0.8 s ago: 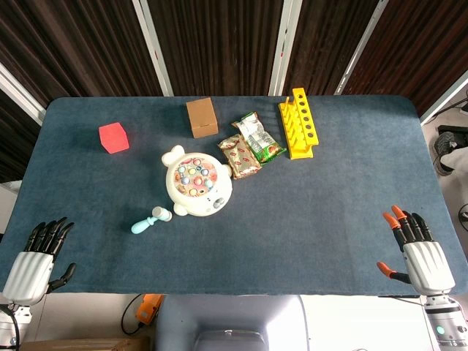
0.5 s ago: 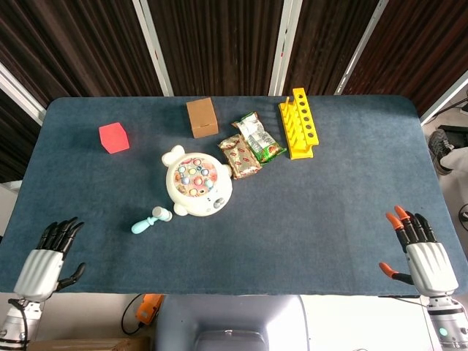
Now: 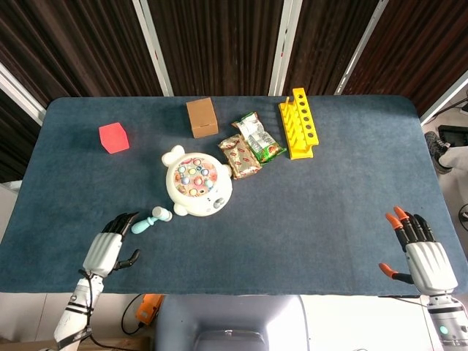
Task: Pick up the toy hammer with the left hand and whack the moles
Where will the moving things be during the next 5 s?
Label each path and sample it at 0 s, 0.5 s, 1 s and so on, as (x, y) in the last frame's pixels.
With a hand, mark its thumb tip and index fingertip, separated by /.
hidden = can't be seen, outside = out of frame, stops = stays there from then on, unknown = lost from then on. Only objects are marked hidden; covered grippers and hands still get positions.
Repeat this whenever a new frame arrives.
light blue toy hammer: (152, 219) (152, 219) (152, 219) (153, 221) (153, 220) (153, 219) (153, 217) (151, 215) (149, 210) (151, 197) (163, 172)
left hand: (138, 251)/(137, 214) (148, 234)/(147, 205) (154, 229)/(152, 206) (157, 225)/(156, 207) (157, 223)/(156, 207) (157, 222)/(156, 207) (156, 220)/(155, 206) (154, 218)/(152, 203) (153, 213)/(149, 198) (156, 200)/(150, 185) (167, 178)/(165, 161)

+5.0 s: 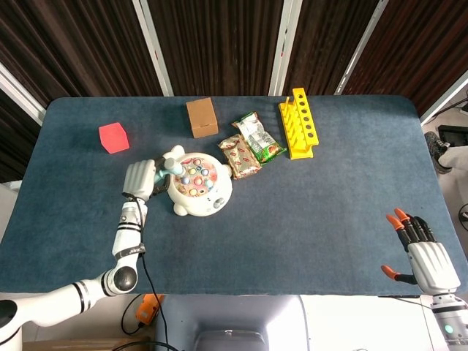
light blue toy hammer: (163, 172) (169, 176) (175, 177) (183, 178) (186, 181) (189, 180) (168, 200) (154, 214) (153, 217) stops
left hand: (167, 178)/(165, 161) (172, 180)/(169, 164) (178, 181)/(175, 165) (186, 182)/(184, 166) (189, 184)/(186, 169) (192, 184)/(190, 168) (170, 204)/(169, 188) (157, 218)/(156, 202) (155, 221)/(156, 204) (154, 222)/(156, 200) (154, 223)/(155, 197)

